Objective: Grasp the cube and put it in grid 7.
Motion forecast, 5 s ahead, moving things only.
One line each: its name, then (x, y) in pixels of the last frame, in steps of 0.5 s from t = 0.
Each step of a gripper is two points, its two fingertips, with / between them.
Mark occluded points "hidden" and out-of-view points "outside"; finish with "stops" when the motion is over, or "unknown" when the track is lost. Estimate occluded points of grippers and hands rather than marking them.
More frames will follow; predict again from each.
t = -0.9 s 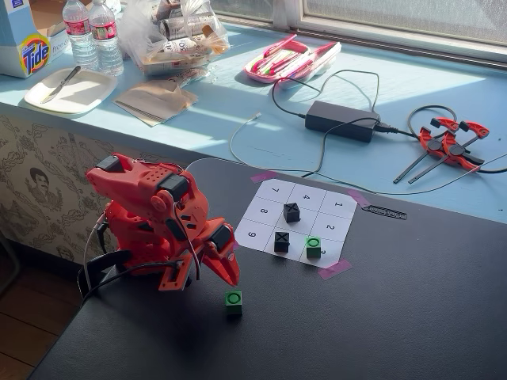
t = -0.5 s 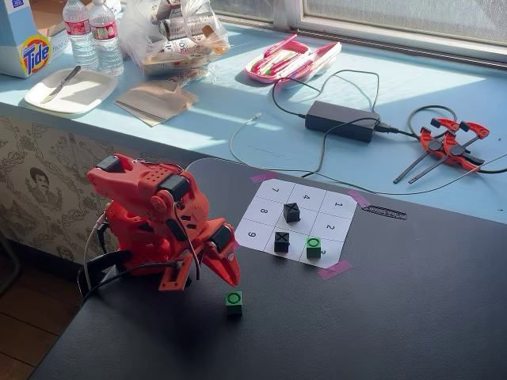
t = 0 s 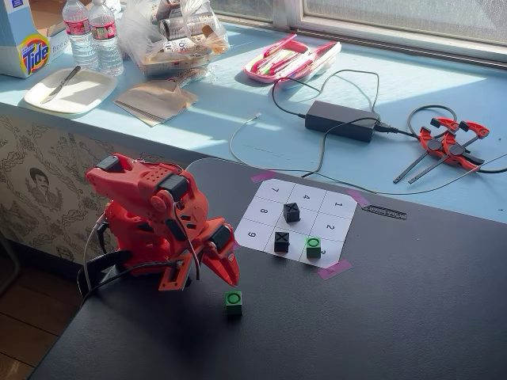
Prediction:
green cube with circle mark: (234, 303) (234, 303) (234, 303) (234, 303) (234, 303) (236, 301) (241, 296) (253, 258) (266, 220) (279, 181) (277, 183)
red robot gripper: (234, 287)/(238, 284) (234, 286)/(238, 284) (235, 287)/(239, 284) (228, 275)/(247, 270) (225, 285)/(255, 275) (229, 303)/(256, 290) (235, 301)/(250, 291) (249, 263)/(260, 253) (262, 225)/(270, 215) (276, 187)/(280, 177) (280, 180)/(279, 169)

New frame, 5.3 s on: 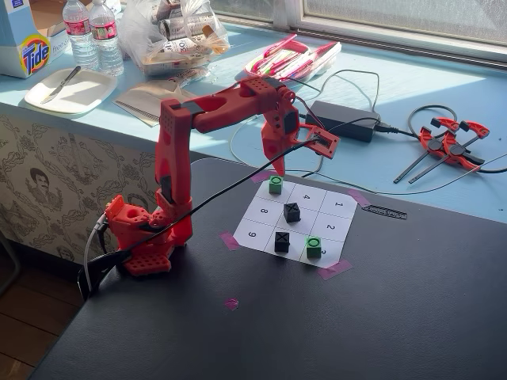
red robot gripper: (282, 176)/(279, 165) (271, 183)/(283, 173) (246, 237)/(248, 234) (253, 264)/(255, 261) (257, 272)/(260, 269) (256, 273)/(259, 271) stops

